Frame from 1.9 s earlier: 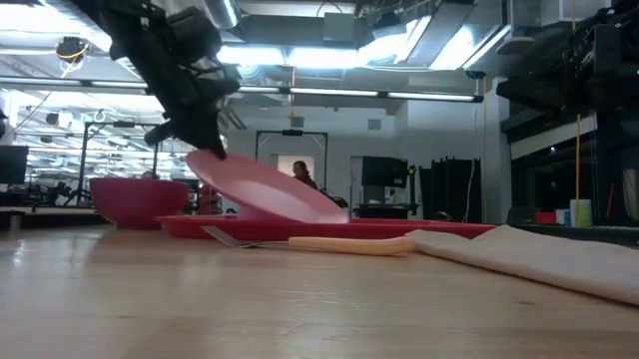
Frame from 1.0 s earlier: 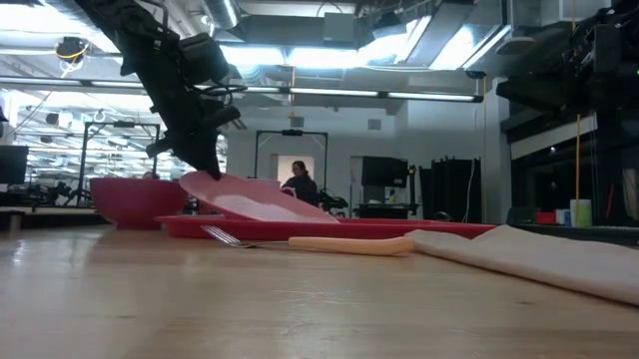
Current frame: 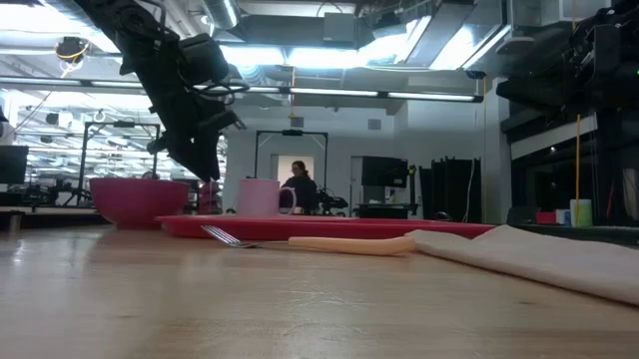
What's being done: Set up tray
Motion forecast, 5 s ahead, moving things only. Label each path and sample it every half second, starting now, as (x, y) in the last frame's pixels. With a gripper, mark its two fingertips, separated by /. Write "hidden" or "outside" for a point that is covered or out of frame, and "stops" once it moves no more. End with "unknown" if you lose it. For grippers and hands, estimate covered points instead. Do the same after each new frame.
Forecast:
robot's left gripper: (208, 180)/(216, 178) (226, 147)/(229, 147) (253, 99)/(253, 99) (248, 103)/(248, 103) (239, 102)/(239, 102) (211, 106)/(211, 106) (198, 104)/(198, 104) (189, 114)/(193, 113) (175, 146)/(182, 145) (162, 168)/(169, 169) (157, 184)/(163, 187)

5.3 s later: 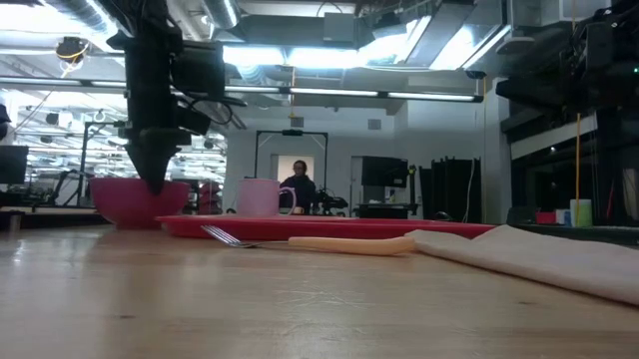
magenta bowl: (139, 202) (134, 191) (141, 182) (198, 181) (254, 181) (268, 184) (270, 189) (273, 194) stops
robot's left gripper: (151, 189)/(155, 192) (142, 188)/(142, 189) (145, 162)/(145, 162) (200, 132)/(200, 132) (251, 152)/(251, 152) (252, 172)/(251, 172) (252, 177)/(252, 177) (257, 177)/(255, 177) (257, 177)/(255, 177) (258, 173)/(254, 173) (261, 141)/(256, 141)

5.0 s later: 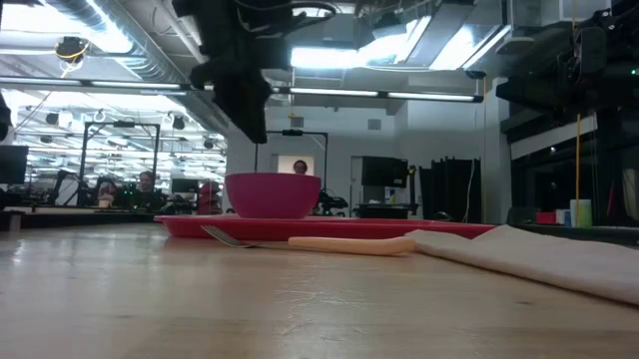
robot's left gripper: (261, 141)/(256, 141) (224, 129)/(224, 129) (230, 117)/(230, 117) (235, 101)/(235, 101) (240, 92)/(240, 92) (241, 91)/(241, 91) (248, 71)/(248, 71) stops
robot's right gripper: (494, 86)/(494, 89) (494, 88)/(494, 91) (494, 93)/(494, 95) (494, 93)/(495, 96) (494, 83)/(494, 84) (494, 80)/(493, 80) (545, 47)/(545, 47) outside outside outside outside

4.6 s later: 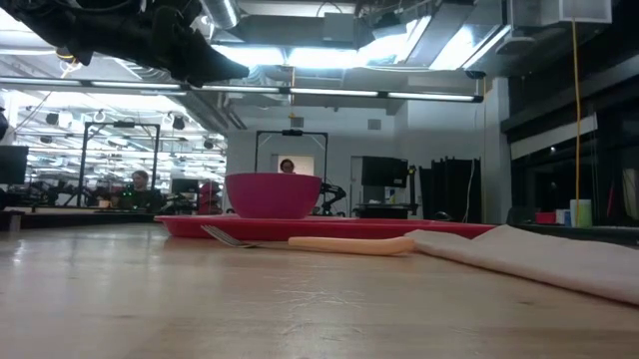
brown paper napkin: (549, 260) (549, 260) (549, 260) (549, 260) (549, 260) (549, 260) (549, 260) (549, 260) (546, 260) (547, 260) (544, 242)

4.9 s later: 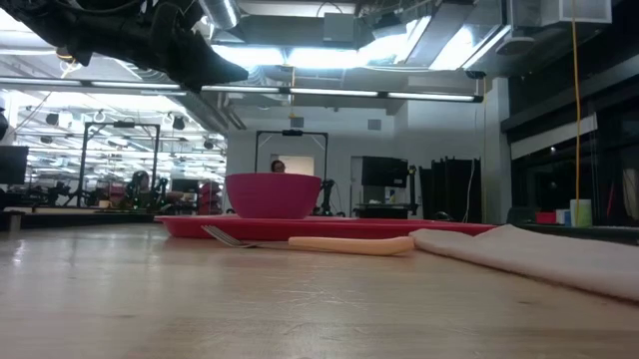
brown paper napkin: (553, 257) (506, 179) (459, 101) (429, 93) (410, 132) (390, 171) (403, 191) (407, 202) (398, 205) (395, 207) (402, 212)
robot's right gripper: outside outside outside outside (427, 49)/(426, 49) (410, 110)/(410, 110) (420, 150)/(420, 150) (418, 182)/(418, 182) (405, 183)/(405, 183) (412, 191)/(412, 190) (429, 204)/(429, 203)

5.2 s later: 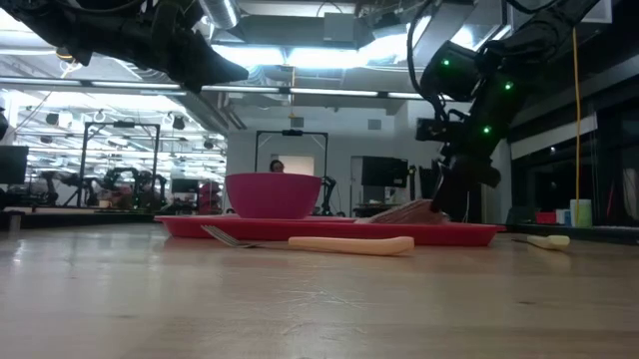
robot's left gripper: (246, 75)/(246, 75) (246, 75)/(246, 75) (246, 75)/(246, 75) (246, 75)/(246, 75) (246, 75)/(246, 75) (248, 70)/(248, 70) (244, 75)/(244, 75) (244, 74)/(244, 74) (240, 86)/(240, 86) (235, 85)/(235, 84) (234, 88)/(233, 88)
robot's right gripper: (430, 205)/(430, 205) (436, 212)/(434, 208) (433, 210)/(428, 204) (442, 198)/(433, 192) (417, 165)/(412, 163) (384, 130)/(382, 129) (360, 125)/(360, 125) (333, 140)/(333, 141) (320, 130)/(319, 134) (316, 155)/(319, 161) (319, 205)/(325, 206)

